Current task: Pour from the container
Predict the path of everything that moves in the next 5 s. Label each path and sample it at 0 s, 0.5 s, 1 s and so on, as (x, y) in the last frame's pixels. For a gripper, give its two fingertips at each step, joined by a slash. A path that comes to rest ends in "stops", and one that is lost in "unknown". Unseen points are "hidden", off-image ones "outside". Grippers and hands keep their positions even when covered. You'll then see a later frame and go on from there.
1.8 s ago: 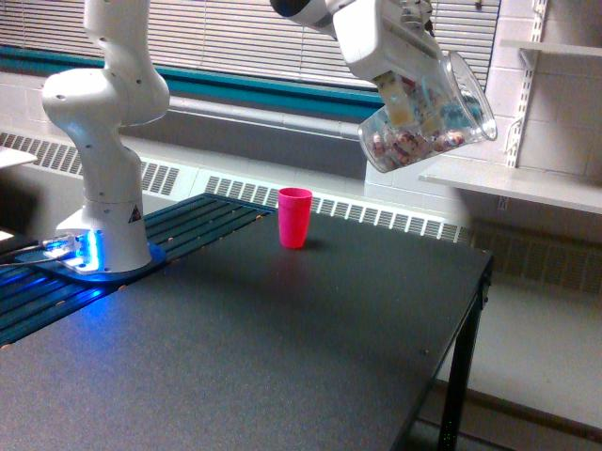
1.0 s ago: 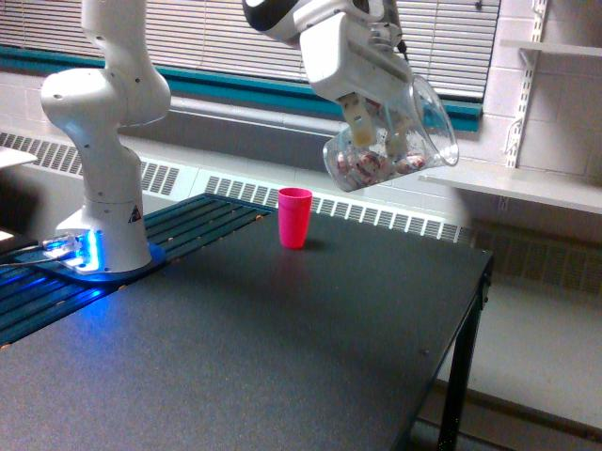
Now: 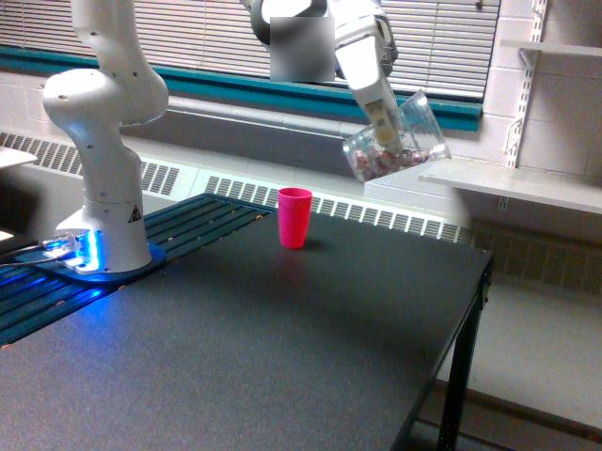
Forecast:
clear plastic container: (397, 139) (413, 126) (399, 122) (378, 122) (356, 124) (333, 134) (318, 141) (307, 147) (303, 150) (299, 159) (296, 165)
red and white candies: (382, 162) (397, 147) (383, 142) (362, 141) (342, 142) (319, 151) (304, 157) (293, 161) (290, 164) (287, 172) (284, 178)
gripper: (392, 149)/(393, 150) (408, 135)/(408, 136) (395, 131)/(394, 133) (380, 126)/(378, 127) (353, 132)/(351, 134) (330, 141)/(328, 142) (314, 147)/(311, 148) (306, 151)/(303, 152) (303, 155)/(300, 157) (299, 164)/(297, 165) (296, 173)/(293, 174)

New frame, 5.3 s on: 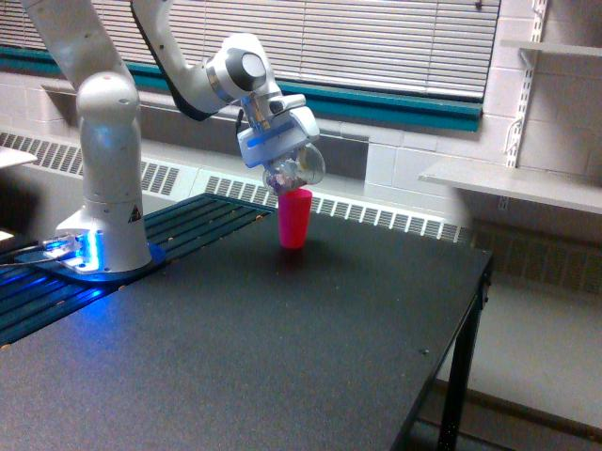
clear plastic container: (294, 169) (289, 167) (291, 161) (286, 160) (282, 165) (278, 169) (275, 171) (273, 171) (274, 171) (280, 170) (286, 171)
red and white candies: (282, 181) (277, 179) (278, 174) (275, 172) (272, 176) (271, 180) (272, 183) (280, 187) hidden hidden hidden
gripper: (294, 175)/(291, 176) (289, 172)/(286, 173) (290, 167)/(287, 168) (286, 166)/(283, 167) (282, 170)/(279, 171) (279, 175)/(276, 176) (275, 176)/(272, 177) (274, 177)/(271, 178) (273, 178)/(270, 179) (282, 174)/(279, 175) (285, 177)/(282, 178)

